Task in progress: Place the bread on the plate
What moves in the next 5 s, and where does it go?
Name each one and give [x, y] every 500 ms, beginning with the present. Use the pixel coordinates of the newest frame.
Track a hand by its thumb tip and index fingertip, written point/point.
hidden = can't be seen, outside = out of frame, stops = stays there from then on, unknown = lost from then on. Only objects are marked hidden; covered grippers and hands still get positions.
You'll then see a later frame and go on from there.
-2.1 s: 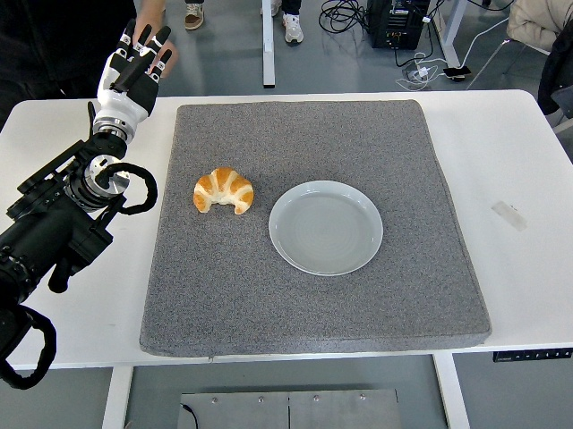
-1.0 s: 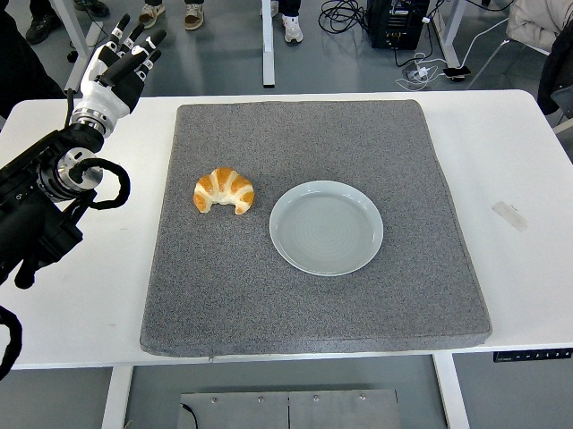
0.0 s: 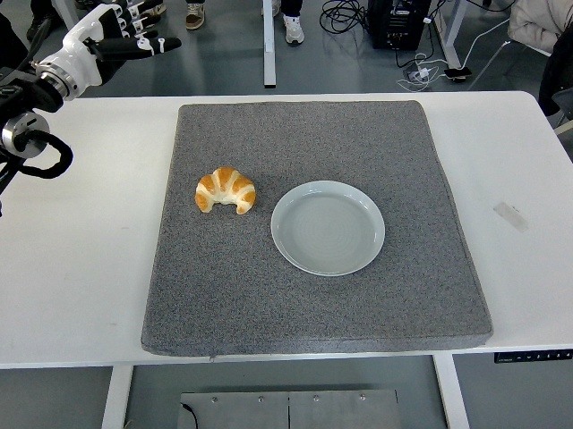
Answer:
croissant: [224, 189] [224, 189] [224, 189] [224, 189] [224, 189] [224, 189] [224, 189] [225, 189] [227, 190] [226, 190] [225, 144]
white and black robot hand: [180, 43]/[161, 0] [225, 106]/[227, 25] [221, 163]/[238, 86] [218, 199]/[247, 126] [212, 209]/[240, 135] [220, 206]/[247, 135] [225, 207]/[250, 139] [227, 208]/[251, 157] [229, 208]/[252, 175] [228, 209]/[251, 179] [231, 161]/[251, 133]

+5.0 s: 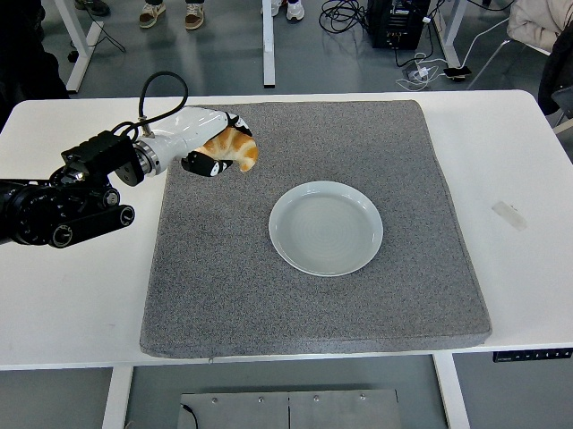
croissant: [226, 146] [212, 94] [215, 64] [256, 72] [307, 99] [329, 126] [330, 157] [329, 188] [323, 207] [316, 218] [314, 224]
white and black robot hand: [232, 163]/[252, 135] [221, 112]/[239, 82] [225, 82]/[244, 49] [265, 90]/[288, 58] [315, 117]/[341, 86] [335, 144]/[363, 115] [335, 173]/[364, 147] [333, 201]/[360, 178] [326, 218]/[352, 196] [319, 229]/[344, 207] [317, 235]/[342, 213]

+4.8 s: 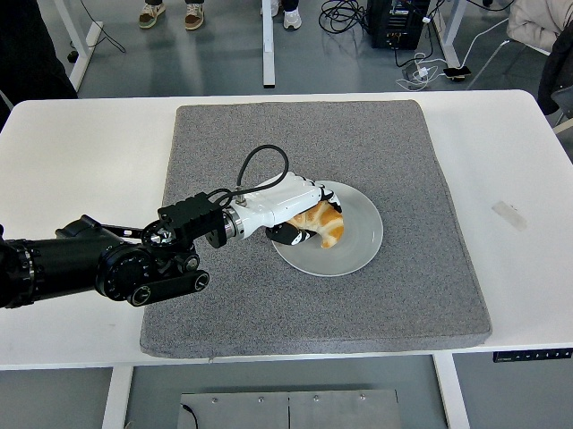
white and black robot hand: [316, 233]/[341, 212] [319, 237]/[344, 215] [321, 241]/[351, 208] [319, 251]/[364, 199] [315, 239]/[364, 177] [307, 178]/[347, 99] [294, 107]/[308, 15] [270, 57]/[241, 0] [240, 18]/[192, 0] [222, 12]/[172, 0] [205, 10]/[150, 0]

